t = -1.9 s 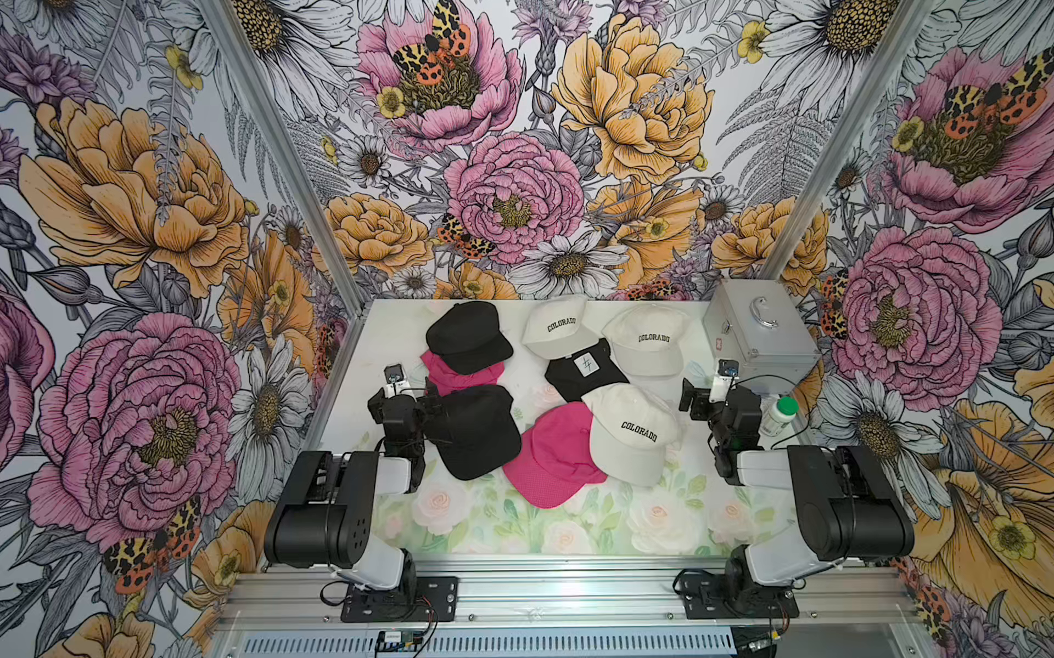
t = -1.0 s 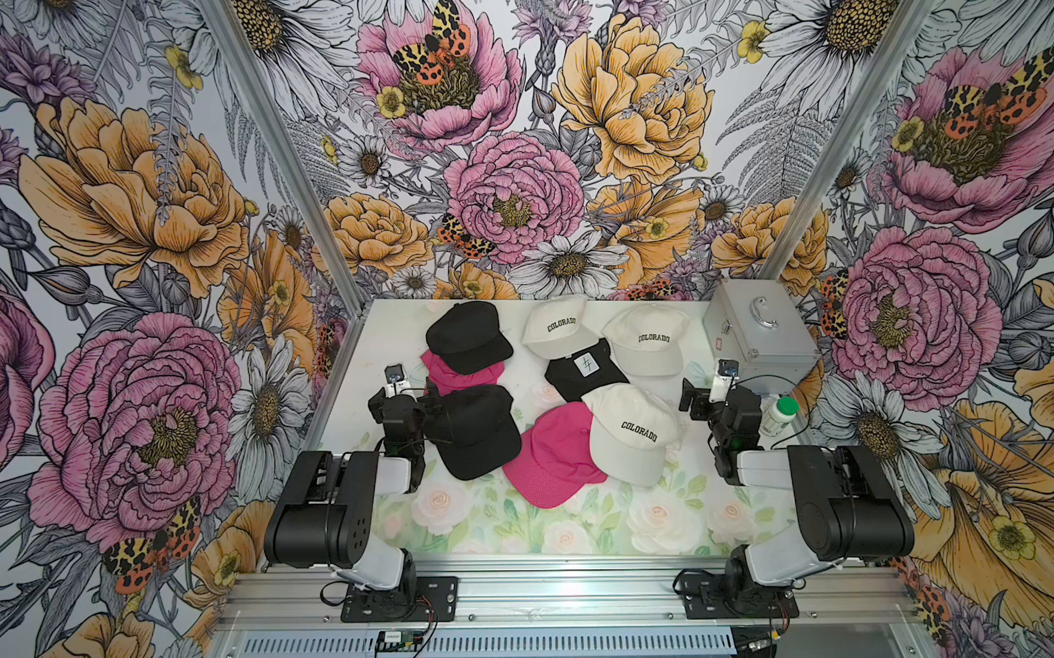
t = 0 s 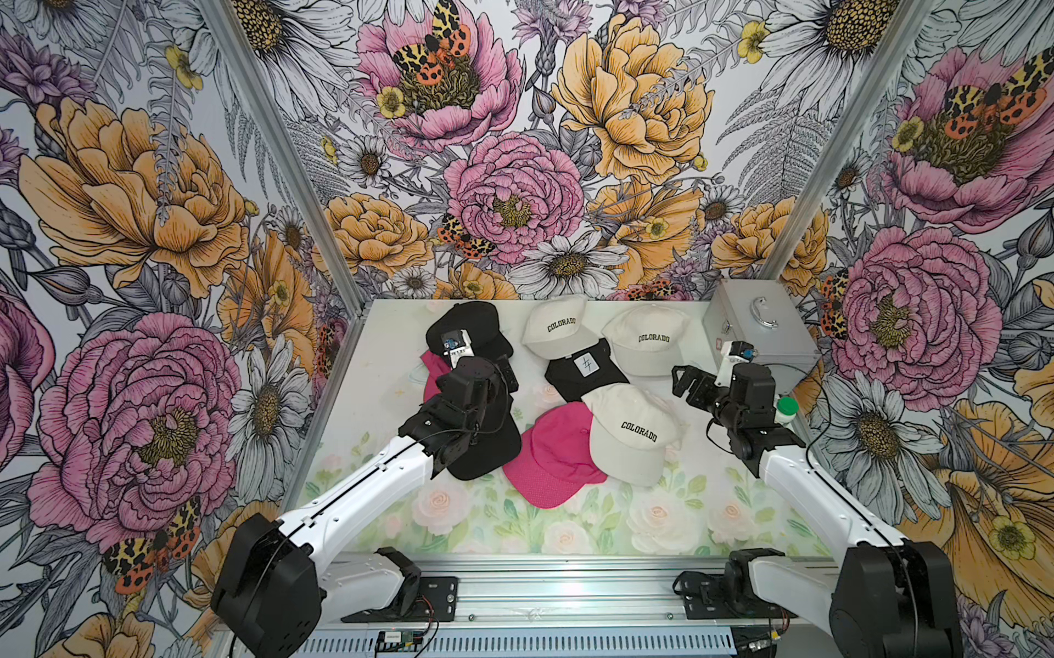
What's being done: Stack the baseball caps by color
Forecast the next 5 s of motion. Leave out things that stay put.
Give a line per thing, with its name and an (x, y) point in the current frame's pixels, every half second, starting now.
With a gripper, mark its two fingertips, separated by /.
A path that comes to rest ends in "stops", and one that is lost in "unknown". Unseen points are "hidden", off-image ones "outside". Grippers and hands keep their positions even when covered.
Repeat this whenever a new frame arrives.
pink baseball cap: (557, 454) (557, 454) (561, 458) (566, 463) (571, 467) (571, 467) (570, 464) (577, 418) (586, 370) (578, 351) (574, 356)
cream Colorado cap: (631, 433) (631, 433) (644, 435) (657, 438) (671, 441) stops
robot's left gripper: (462, 368)/(504, 356) (524, 415)/(561, 406) (528, 416)/(564, 406) (529, 429)/(564, 419) (535, 458)/(567, 442) (526, 460)/(553, 438) (518, 455)/(548, 436) (518, 451)/(542, 428) (525, 407)/(535, 384) (547, 387)/(548, 363) (535, 360)/(535, 359)
robot's right gripper: (675, 368)/(710, 382) (623, 399)/(661, 403) (583, 409)/(621, 414) (622, 414)/(661, 423) (592, 427)/(628, 426) (589, 443)/(621, 437) (590, 441)/(602, 438) (586, 390)/(587, 390) (598, 341)/(598, 341) (591, 318)/(592, 318) (595, 335)/(601, 341)

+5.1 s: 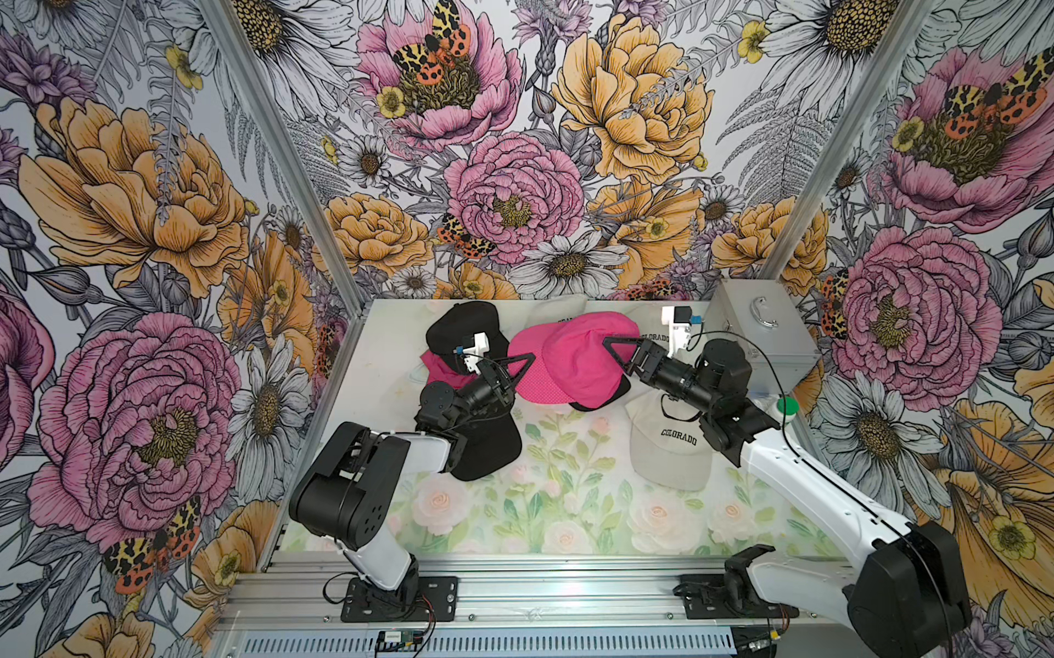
pink baseball cap: (573, 359) (573, 362) (574, 364) (577, 365) (579, 363) (578, 368) (586, 393) (580, 400) (601, 444) (577, 452) (555, 447)
plain black baseball cap: (471, 429) (471, 429) (471, 429) (471, 429) (471, 429) (471, 429) (471, 429) (471, 429) (464, 432) (434, 441) (432, 444)
robot's left gripper: (534, 357)/(534, 357) (537, 353)/(537, 352) (547, 355)/(546, 354) (548, 355)/(548, 355) (551, 353)/(551, 352) (541, 359)/(541, 359) (535, 376)/(534, 368) (526, 397)/(533, 378) (526, 418)/(551, 401) (474, 444)/(503, 423) (469, 441)/(499, 420)
robot's right gripper: (604, 339)/(619, 349) (629, 358)/(644, 371) (607, 370)/(626, 382) (608, 371)/(627, 381) (606, 363)/(615, 369) (607, 352)/(607, 352) (596, 352)/(596, 352) (576, 387)/(576, 386) (584, 426)/(584, 425) (560, 451)/(560, 450) (548, 424)/(548, 423)

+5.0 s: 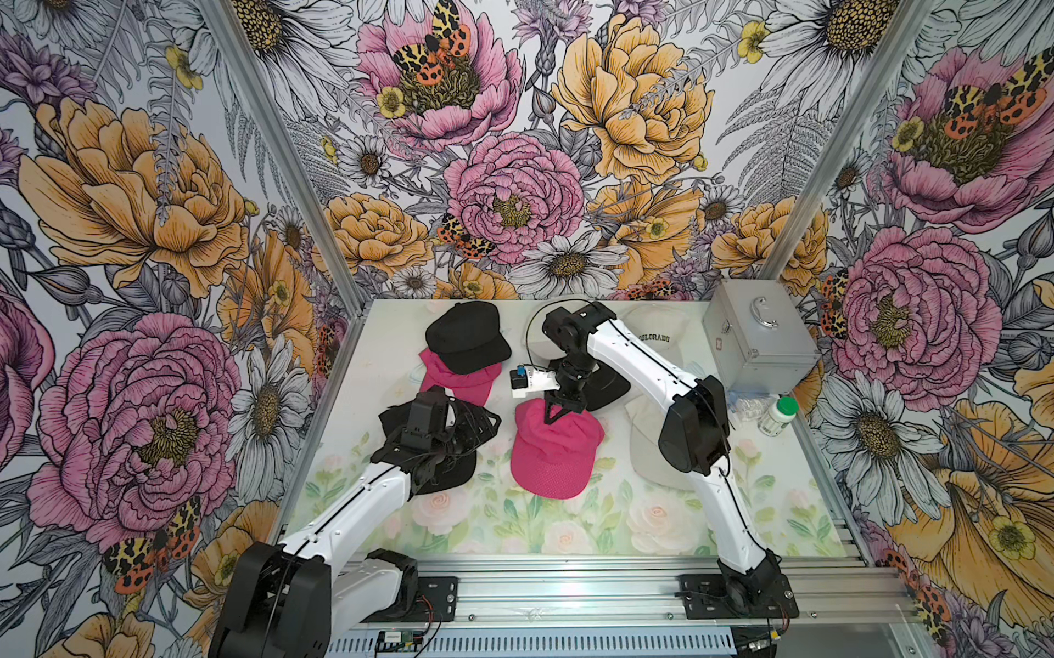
plain black baseball cap: (432, 444) (432, 444) (432, 444) (432, 444) (432, 444) (432, 444) (432, 444) (430, 445) (405, 457) (389, 464) (389, 464)
robot's left gripper: (469, 441)/(499, 420) (491, 453)/(524, 438) (501, 461)/(535, 452) (503, 468)/(539, 463) (504, 467)/(539, 463) (493, 458)/(527, 447) (482, 432)/(514, 412) (493, 396)/(524, 376) (441, 417)/(471, 394) (460, 413)/(486, 387) (456, 426)/(472, 395)
robot's right gripper: (548, 424)/(548, 423) (546, 430)/(544, 399) (558, 401)/(584, 377) (537, 411)/(567, 388) (553, 396)/(588, 379) (551, 381)/(588, 368) (569, 366)/(606, 371) (577, 359)/(613, 364) (585, 360)/(622, 366) stops

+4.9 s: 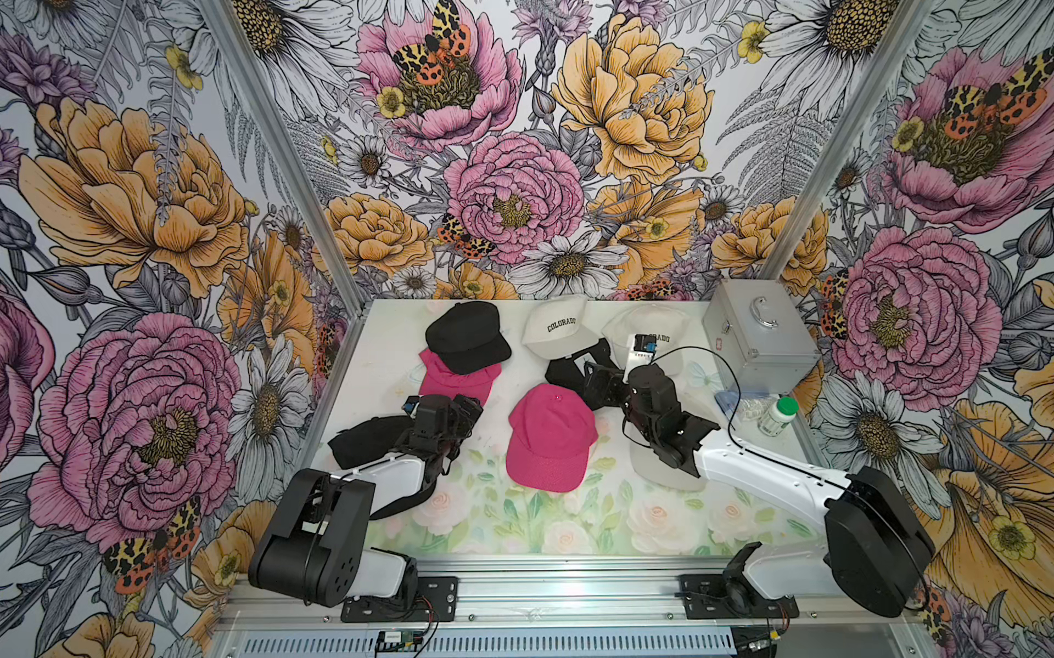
pink baseball cap: (459, 372) (459, 372) (459, 372) (456, 368) (462, 340) (505, 334) (546, 337) (568, 345) (582, 352) stops
robot's left gripper: (459, 433)/(478, 401) (455, 417)/(464, 391) (460, 398)/(462, 387) (458, 382)/(459, 380) (455, 335)/(457, 334) (499, 343)/(500, 343) (538, 349)/(538, 349) (565, 362)/(565, 362) (569, 366)/(570, 367) (567, 365)/(568, 366) (557, 360)/(557, 361)
robot's right gripper: (587, 364)/(625, 369) (610, 366)/(649, 372) (631, 369)/(672, 376) (642, 375)/(683, 384) (634, 377)/(674, 387) (643, 357)/(667, 373) (627, 344)/(636, 358) (625, 347)/(629, 365) (615, 351)/(616, 367) (629, 344)/(624, 348) (639, 353)/(635, 345)

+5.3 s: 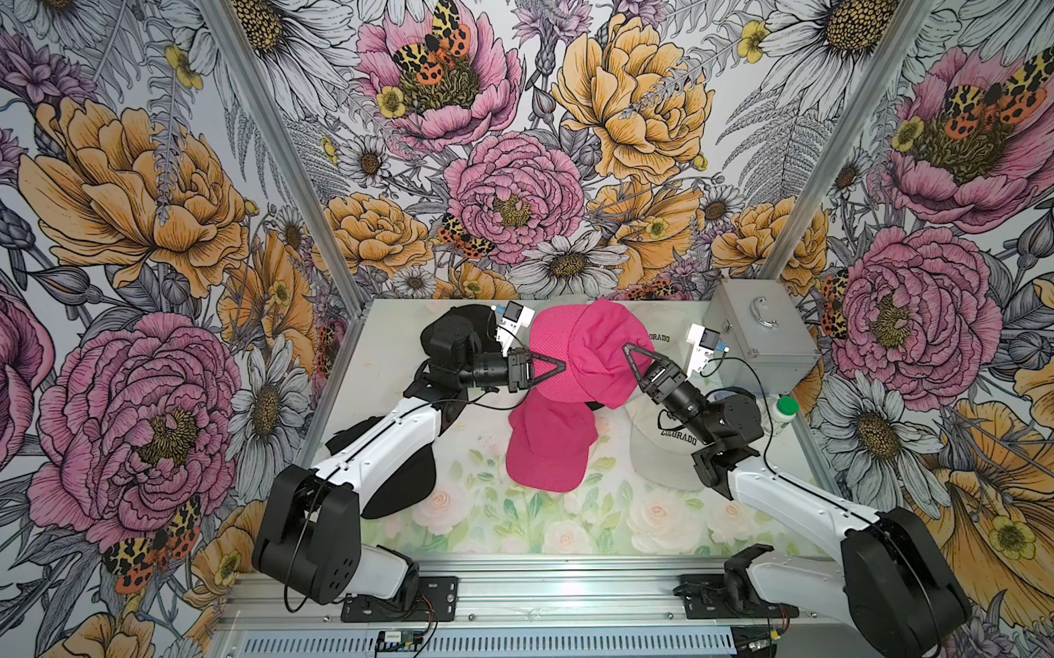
pink baseball cap: (588, 354) (585, 345) (583, 345) (583, 336) (592, 356) (605, 388) (601, 406) (590, 421) (582, 431) (565, 425) (563, 429)
robot's left gripper: (564, 366)/(564, 366) (557, 363)/(558, 363) (556, 361)/(557, 361) (546, 354)/(546, 354) (540, 344)/(544, 346) (528, 319)/(551, 331) (560, 328)/(570, 368) (574, 371)/(571, 419) (572, 397)/(572, 398) (555, 393)/(555, 394) (555, 393)/(555, 394)
robot's right gripper: (626, 344)/(626, 343) (624, 340)/(623, 338) (619, 341)/(620, 340) (630, 332)/(630, 332) (627, 325)/(627, 324) (614, 367)/(615, 365) (599, 401)/(599, 398) (595, 421)/(594, 418) (598, 428)/(597, 424) (601, 451)/(599, 433) (594, 446)/(594, 445)

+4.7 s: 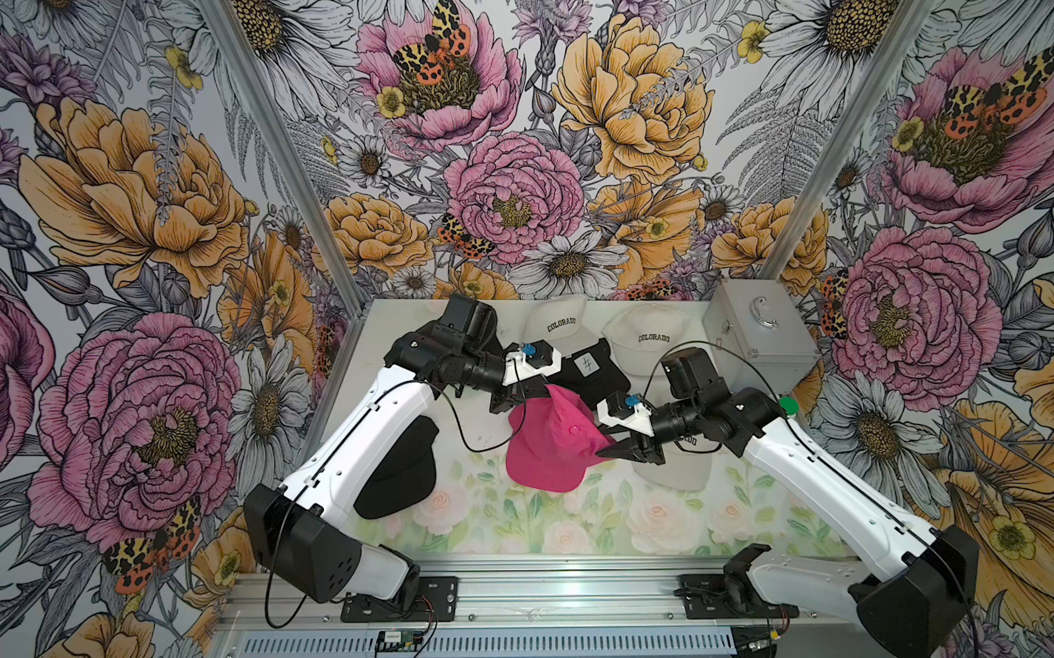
robot's left gripper: (555, 393)/(555, 394) (551, 395)/(551, 396) (537, 399)/(537, 400) (536, 393)/(537, 395) (532, 399)/(533, 400) (516, 394)/(536, 407) (494, 368)/(531, 380) (540, 398)/(573, 395) (527, 406)/(558, 400) (488, 389)/(515, 371) (476, 398)/(500, 374)
robot's right gripper: (597, 454)/(595, 435) (594, 450)/(594, 449) (595, 430)/(595, 430) (592, 422)/(592, 421) (586, 420)/(586, 420) (582, 414)/(596, 404) (595, 399)/(631, 389) (568, 410)/(596, 415) (559, 411)/(586, 416) (587, 409)/(618, 416) (571, 445)/(604, 450)

